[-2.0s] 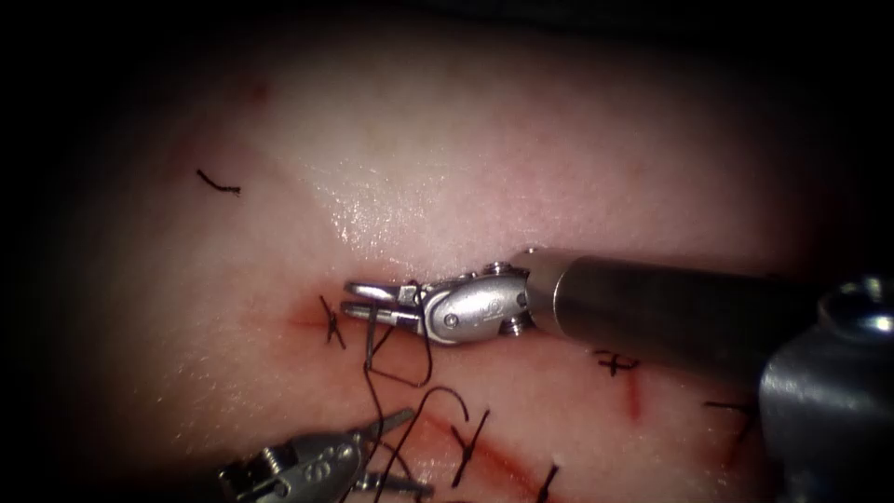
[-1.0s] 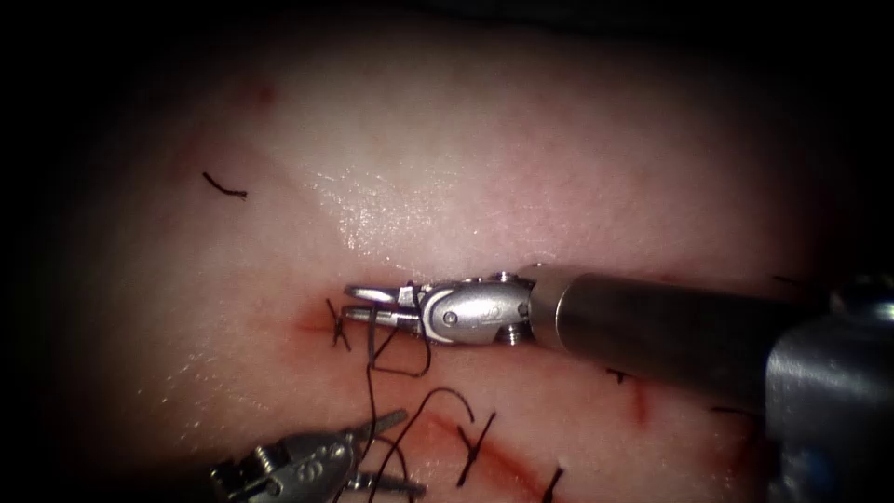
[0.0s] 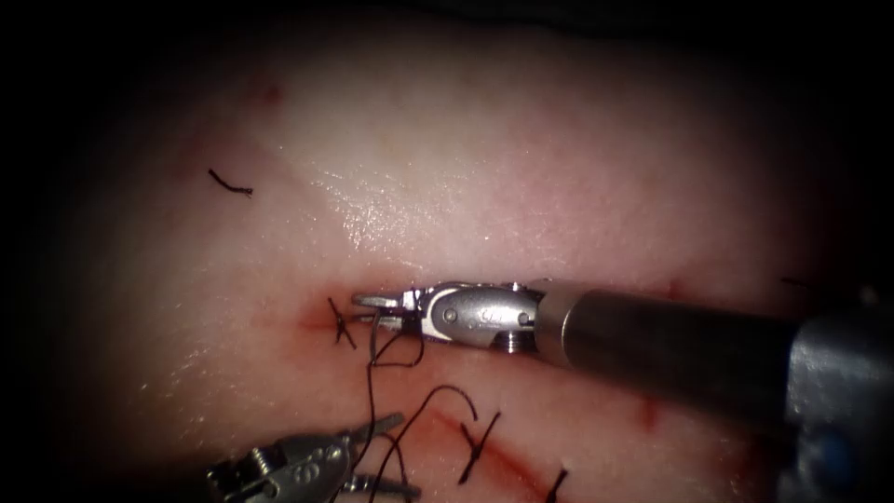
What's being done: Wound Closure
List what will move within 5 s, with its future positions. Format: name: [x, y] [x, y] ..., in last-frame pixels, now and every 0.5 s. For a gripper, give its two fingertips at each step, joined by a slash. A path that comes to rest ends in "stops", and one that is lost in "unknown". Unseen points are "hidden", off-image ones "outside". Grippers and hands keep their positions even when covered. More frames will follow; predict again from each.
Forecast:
curved suture needle: [374, 326] [429, 349] [419, 341] [409, 333] [406, 328] [403, 325] [402, 324] [402, 324] [402, 324] [398, 321] [402, 309]
black suture thread: [407, 391] [418, 426] [430, 402] [441, 379] [472, 402] [390, 425] [341, 423] [363, 422] [367, 423] [370, 425] [388, 412]
left gripper: [402, 418]/[419, 493] [355, 428]/[373, 496] [375, 451]/[387, 500] [395, 474]/[401, 501] outside [210, 411]/[242, 497] [235, 377]/[265, 451] [265, 367]/[288, 425] [270, 386]/[292, 440] [270, 395]/[291, 449] [319, 396]/[338, 444]
right gripper: [352, 299]/[353, 319] [408, 286]/[433, 344] [445, 275]/[453, 342] [482, 264]/[474, 340] [521, 341]/[520, 415] [630, 357]/[641, 433] [574, 287]/[577, 365] [444, 254]/[436, 327] [412, 260]/[409, 331] [381, 281]/[379, 312] [384, 267]/[381, 293]

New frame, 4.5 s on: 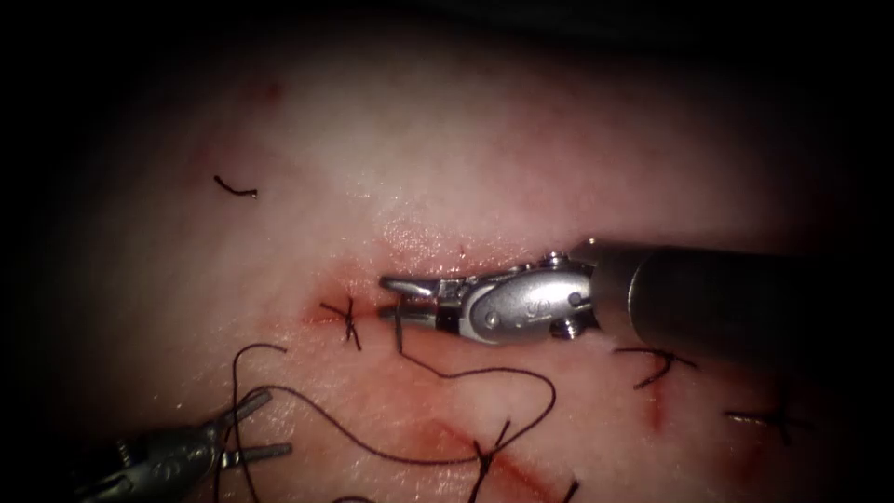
curved suture needle: [398, 321] [402, 309] [405, 296] [405, 296] [409, 300] [396, 290] [392, 294] [402, 321] [408, 329] [407, 313] [407, 309]
black suture thread: [370, 425] [388, 412] [405, 400] [416, 383] [408, 377] [400, 347] [397, 336] [400, 355] [404, 361] [412, 349] [416, 346]
left gripper: [270, 395]/[291, 449] [319, 396]/[338, 444] [369, 397]/[386, 439] [397, 338]/[409, 370] [394, 377]/[402, 404] [387, 390]/[394, 415] [385, 397]/[390, 423] [390, 396]/[395, 425] [392, 385]/[396, 424] [406, 365]/[408, 416] [422, 354]/[421, 406]
right gripper: [381, 281]/[379, 312] [384, 267]/[381, 293] [387, 253]/[384, 275] [386, 254]/[381, 277] [384, 251]/[381, 272] [370, 234]/[367, 252] [366, 235]/[363, 255] [377, 264]/[377, 296] [395, 275]/[399, 316] [445, 247]/[450, 285] [484, 234]/[489, 268]

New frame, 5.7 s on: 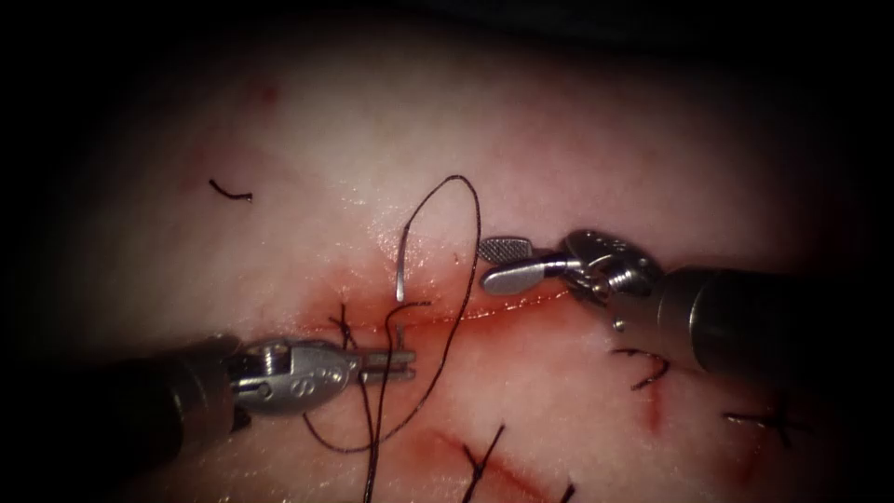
curved suture needle: [401, 302] [405, 370] [378, 371] [324, 284] [285, 242] [275, 228] [278, 240] [289, 251] [320, 258] [342, 270] [352, 277]
black suture thread: [407, 340] [426, 374] [392, 386] [323, 326] [302, 306] [295, 295] [299, 303] [308, 308] [329, 308] [342, 316] [347, 318]
left gripper: [415, 356]/[415, 373] [411, 418]/[409, 437] [386, 439]/[386, 461] [345, 374]/[348, 400] [307, 330]/[311, 354] [298, 310]/[303, 334] [301, 321]/[307, 343] [313, 330]/[319, 350] [344, 338]/[348, 357] [366, 353]/[368, 373] [376, 361]/[377, 380]
right gripper: [479, 249]/[482, 284] [474, 271]/[478, 303] [506, 265]/[519, 311] [507, 305]/[522, 366] [436, 307]/[439, 379] [405, 279]/[394, 347] [409, 277]/[394, 342] [417, 262]/[399, 327] [426, 240]/[413, 302] [420, 254]/[415, 304] [412, 245]/[410, 288]

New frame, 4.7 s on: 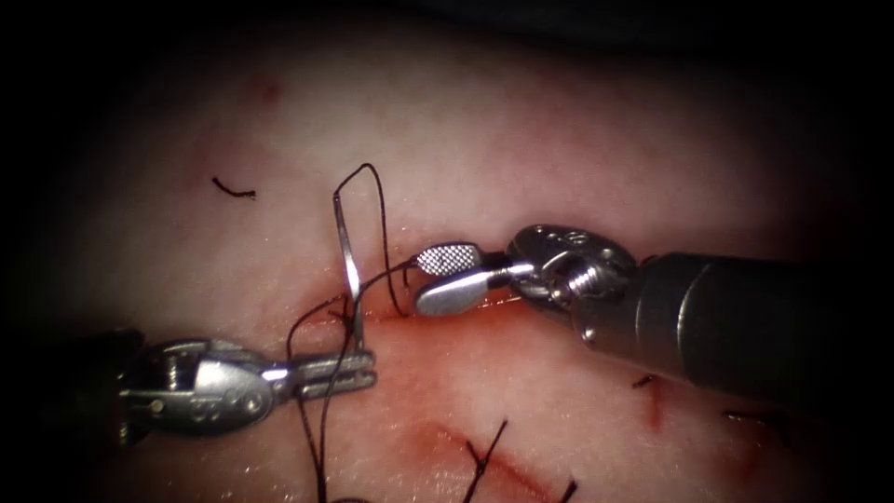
curved suture needle: [351, 275] [353, 278] [356, 282] [362, 280] [369, 278] [378, 279] [391, 277] [405, 235] [407, 244] [407, 266] [410, 283]
black suture thread: [346, 319] [348, 317] [349, 316] [351, 317] [353, 319] [356, 320] [368, 324] [411, 339] [427, 347] [437, 354] [402, 368]
left gripper: [374, 359]/[376, 379] [376, 362]/[378, 381] [378, 364]/[380, 382] [384, 362]/[385, 381] [390, 359]/[390, 379] [395, 359]/[394, 383] [406, 374]/[404, 404] [446, 435]/[448, 452] [465, 462]/[467, 475] [478, 480]/[480, 493] [383, 449]/[397, 497]
right gripper: [418, 260]/[416, 305] [408, 234]/[405, 277] [397, 209]/[395, 249] [379, 219]/[373, 257] [359, 238]/[350, 274] [347, 249]/[338, 277] [351, 242]/[347, 254] [366, 203]/[364, 210] [370, 201]/[367, 212] [372, 208]/[367, 225] [378, 216]/[372, 236]

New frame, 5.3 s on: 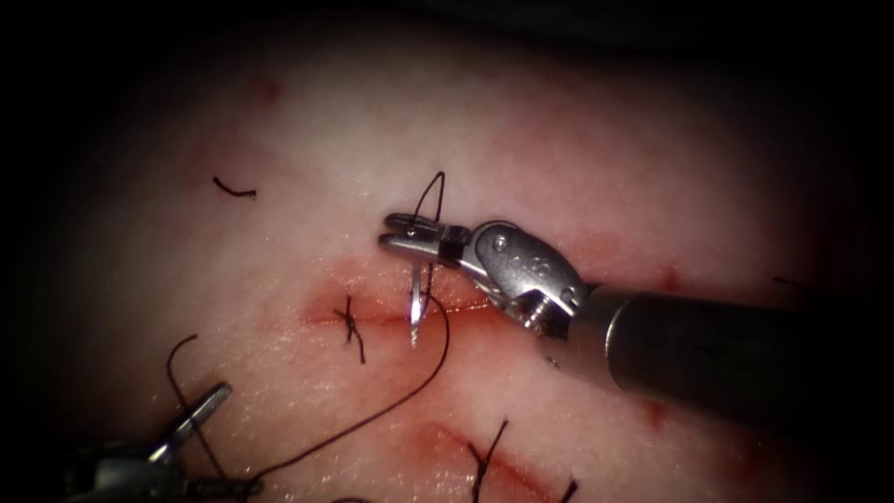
left gripper: [228, 386]/[261, 488] [108, 298]/[126, 379] [265, 317]/[270, 349] [362, 321]/[362, 333] [388, 316]/[386, 327] [394, 312]/[390, 322] [391, 312]/[385, 332] [386, 312]/[377, 345] [384, 312]/[376, 345] [379, 306]/[380, 347] [387, 312]/[388, 349]
right gripper: [386, 221]/[380, 240] [391, 224]/[386, 243] [393, 211]/[388, 231] [394, 205]/[388, 226] [396, 204]/[390, 225] [399, 204]/[392, 224] [391, 205]/[384, 225] [380, 205]/[373, 228] [374, 221]/[367, 243] [380, 239]/[374, 263] [382, 248]/[376, 271]

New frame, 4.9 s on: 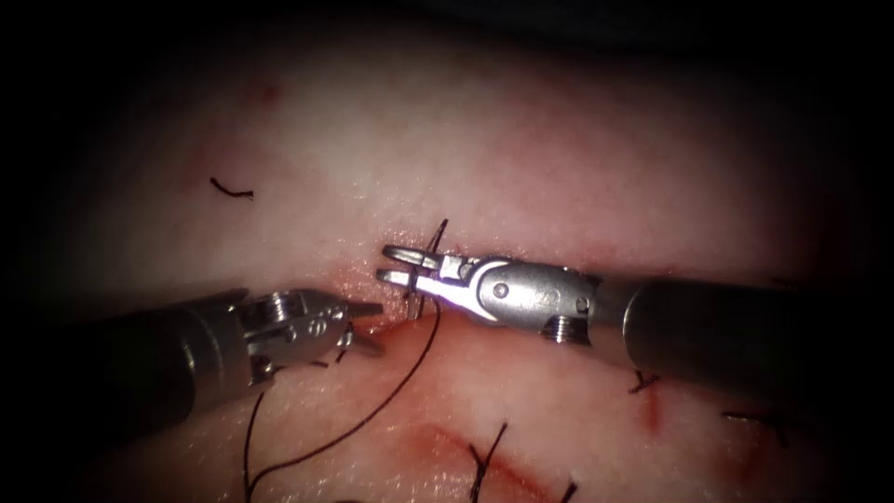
curved suture needle: [413, 305] [409, 293] [402, 285] [405, 285] [404, 279] [405, 272] [404, 271] [394, 271] [391, 275] [398, 276] [402, 276]
left gripper: [383, 309]/[383, 351] [405, 326]/[409, 341] [416, 367]/[419, 381] [415, 395]/[416, 408] [425, 388]/[426, 401] [419, 391]/[420, 404] [416, 391]/[417, 404] [404, 398]/[405, 411] [388, 398]/[389, 411] [391, 391]/[392, 404] [400, 393]/[401, 406]
right gripper: [383, 250]/[377, 274] [379, 239]/[373, 261] [370, 224]/[365, 246] [370, 228]/[366, 249] [366, 229]/[362, 249] [369, 219]/[366, 236] [373, 226]/[370, 242] [364, 229]/[362, 244] [358, 232]/[357, 248] [362, 232]/[363, 249] [367, 237]/[369, 253]

